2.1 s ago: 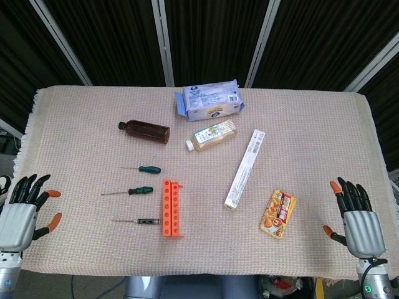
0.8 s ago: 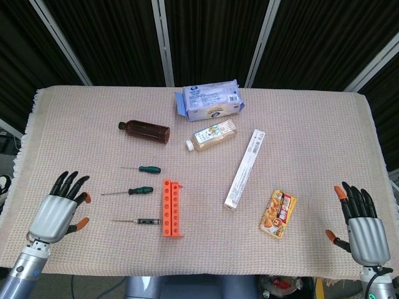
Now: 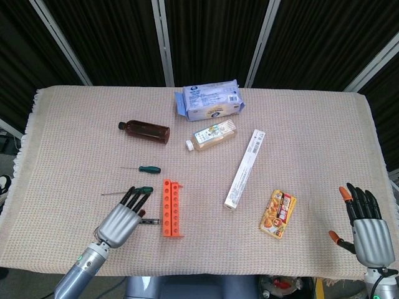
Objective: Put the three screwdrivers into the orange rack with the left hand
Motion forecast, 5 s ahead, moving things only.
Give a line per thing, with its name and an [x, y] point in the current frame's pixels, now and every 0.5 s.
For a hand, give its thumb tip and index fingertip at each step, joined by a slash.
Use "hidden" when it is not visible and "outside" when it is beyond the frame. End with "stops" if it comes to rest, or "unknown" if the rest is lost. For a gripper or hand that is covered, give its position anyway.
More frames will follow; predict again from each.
black and silver screwdriver: [137, 221] [137, 221] [137, 221] [135, 220] [128, 215] [123, 212] [123, 211] [123, 211] [125, 211] [130, 211] [138, 216]
left robot hand: [137, 223]/[143, 214] [149, 225]/[155, 214] [152, 225]/[158, 215] [151, 225]/[156, 216] [144, 222]/[149, 214] [140, 220]/[144, 211] [142, 220]/[147, 212] [142, 220]/[147, 212] [143, 221]/[148, 213] [144, 221]/[148, 213] [143, 223]/[145, 214]
right robot hand: [330, 232]/[340, 188] [333, 232]/[345, 188] [337, 234]/[349, 189] [340, 234]/[353, 190] [339, 234]/[352, 190] [340, 235]/[354, 191] [342, 235]/[357, 191] [343, 236]/[358, 191] [344, 236]/[360, 192] [342, 235]/[357, 191] [338, 234]/[351, 190]

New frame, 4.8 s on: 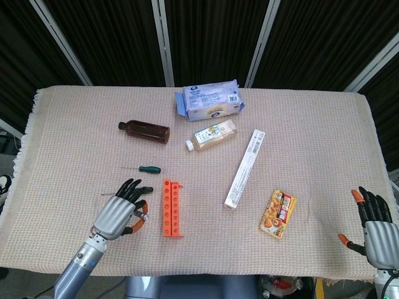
black and silver screwdriver: [133, 211] [145, 224] [158, 228] [161, 226] [161, 224] [161, 224] [162, 224] [163, 230] stops
left robot hand: [143, 220]/[145, 212] [144, 227]/[146, 217] [154, 228]/[156, 219] [157, 227]/[159, 217] [158, 225]/[160, 215] [158, 225]/[161, 215] [160, 226]/[162, 216] [162, 233]/[164, 224] stops

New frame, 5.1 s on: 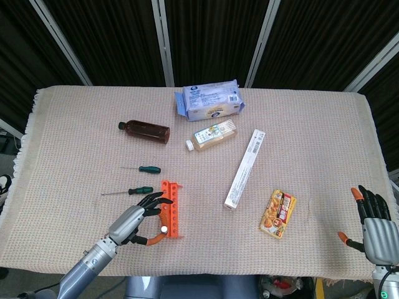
left robot hand: [165, 234]/[166, 226] [165, 235]/[166, 226] [162, 240]/[165, 233] [161, 238]/[165, 225] [158, 235]/[165, 206] [145, 218]/[149, 190] [132, 196]/[136, 184] [135, 193]/[142, 177] [144, 193]/[151, 181] [147, 194]/[152, 185] [148, 195]/[153, 186]

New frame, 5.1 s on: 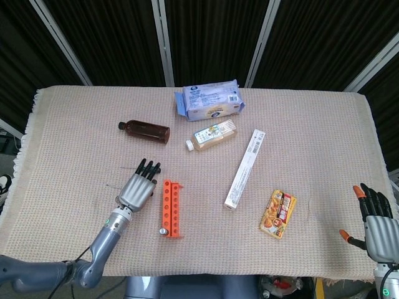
black and silver screwdriver: [165, 232] [165, 232] [165, 232] [165, 232] [165, 232] [165, 232] [161, 233] [157, 233] [161, 233] [167, 232] [166, 232]
long green and black screwdriver: [132, 189] [135, 195] [145, 203] [158, 206] [161, 203] [161, 207] [161, 212] [161, 214] [165, 213] [169, 214] [168, 214]
left robot hand: [148, 196]/[153, 186] [144, 199]/[145, 189] [145, 206]/[144, 193] [157, 210]/[157, 196] [160, 207]/[159, 194] [161, 211]/[161, 197] [160, 216]/[160, 203] [160, 219]/[160, 207] [164, 218]/[165, 205] [169, 220]/[171, 207] [168, 220]/[169, 207]

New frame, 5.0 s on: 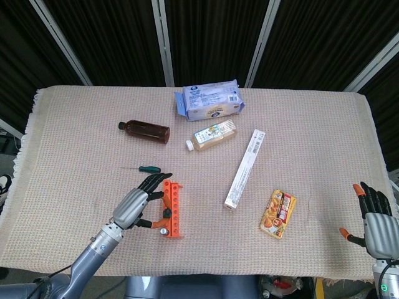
left robot hand: [168, 220]/[169, 207] [167, 219]/[172, 199] [158, 210]/[164, 184] [139, 180]/[143, 170] [144, 169]/[151, 155] [156, 172]/[162, 159] [158, 173]/[166, 163] [157, 174]/[164, 165] [157, 174]/[164, 166] [156, 173]/[162, 164] [153, 171]/[154, 161]
right robot hand: [340, 229]/[354, 184] [341, 228]/[354, 184] [341, 229]/[355, 184] [340, 229]/[354, 184] [342, 229]/[357, 185] [346, 230]/[363, 186] [348, 231]/[366, 187] [348, 231]/[366, 188] [348, 232]/[366, 188] [346, 231]/[364, 187] [343, 230]/[359, 186]

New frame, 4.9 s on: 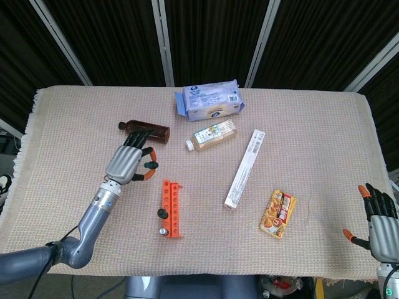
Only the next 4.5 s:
short green screwdriver: [147, 166] [153, 174] [161, 180] [162, 182] [162, 183] [163, 186] [164, 188] stops
left robot hand: [154, 170]/[155, 161] [152, 176]/[151, 164] [159, 181]/[159, 171] [160, 183]/[160, 173] [160, 184]/[160, 174] [162, 187]/[162, 177] [163, 190]/[164, 180] [164, 191]/[166, 170] [152, 186]/[156, 155] [134, 179]/[138, 155]

